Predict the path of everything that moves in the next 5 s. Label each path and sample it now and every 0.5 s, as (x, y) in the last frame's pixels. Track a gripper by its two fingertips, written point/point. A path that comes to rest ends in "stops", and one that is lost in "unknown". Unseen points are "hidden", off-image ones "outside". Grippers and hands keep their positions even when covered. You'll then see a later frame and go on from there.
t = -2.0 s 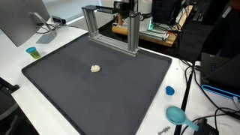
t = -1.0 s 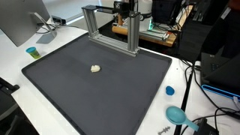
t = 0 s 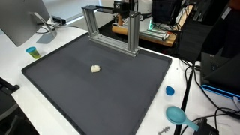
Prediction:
gripper: outside outside outside outside outside/(126, 0) (114, 1)/(125, 3) (115, 4)/(124, 6) (115, 5)/(123, 6) (114, 4)/(123, 6) (115, 4)/(124, 5) (117, 4)/(123, 5)

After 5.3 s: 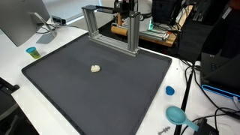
wooden roller with black mount: (120, 20) (120, 20) (120, 20) (120, 20) (120, 20) (120, 20) (118, 20) (113, 20) (107, 22) (107, 26) (104, 33)
gripper: (117, 4)/(123, 5) (117, 4)/(126, 6) (116, 5)/(123, 5) (116, 5)/(123, 6) (116, 5)/(123, 6) (116, 5)/(123, 6) (116, 5)/(123, 5) (114, 5)/(120, 5) (104, 4)/(110, 5) (102, 9)/(108, 10) (103, 12)/(108, 14)

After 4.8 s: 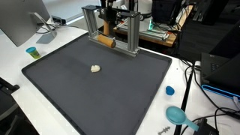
wooden roller with black mount: (107, 29) (101, 40) (99, 46) (98, 52) (97, 53) (95, 54) (95, 55) (94, 57) (92, 59) (88, 61) (86, 62)
gripper: (104, 11)/(109, 12) (99, 21)/(103, 24) (95, 29)/(99, 32) (96, 37)/(98, 41) (91, 37)/(94, 40) (91, 39)/(94, 43) (91, 41)/(93, 44) (91, 42)/(93, 45) (88, 45)/(90, 49) (85, 47)/(86, 51) (81, 49)/(81, 53)

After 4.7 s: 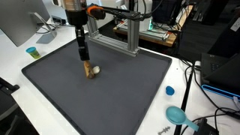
wooden roller with black mount: (87, 63) (86, 61) (85, 60) (89, 59) (95, 58) (99, 54) (99, 45) (104, 39) (104, 44) (99, 49) (93, 55)
gripper: (83, 48)/(84, 52) (79, 47)/(79, 51) (80, 42)/(80, 47) (86, 46)/(87, 50) (90, 43)/(92, 47) (95, 42)/(98, 46) (91, 25)/(97, 28) (97, 23)/(106, 24) (96, 31)/(105, 30) (87, 40)/(96, 39) (86, 46)/(94, 45)

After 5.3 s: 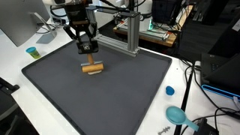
wooden roller with black mount: (90, 58) (93, 58) (93, 58) (93, 55) (92, 53) (92, 53) (93, 57) (93, 59) (92, 60) (90, 58) (89, 56)
gripper: (83, 46)/(91, 45) (86, 48)/(94, 47) (86, 48)/(95, 47) (87, 46)/(95, 46) (85, 44)/(93, 43) (84, 41)/(92, 41) (85, 48)/(93, 47) (86, 51)/(94, 50) (86, 53)/(95, 52) (85, 54)/(93, 52) (81, 42)/(90, 41)

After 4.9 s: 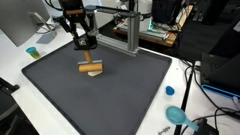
wooden roller with black mount: (88, 55) (93, 57) (94, 57) (94, 58) (93, 59) (92, 59) (99, 44) (108, 27) (114, 24) (115, 21) (117, 17)
gripper: (79, 42)/(89, 41) (85, 45)/(93, 45) (87, 47)/(94, 47) (86, 48)/(94, 49) (86, 49)/(94, 50) (86, 49)/(94, 50) (93, 21)/(102, 22) (107, 8)/(114, 8) (110, 8)/(117, 9) (112, 5)/(118, 6) outside/(121, 0)

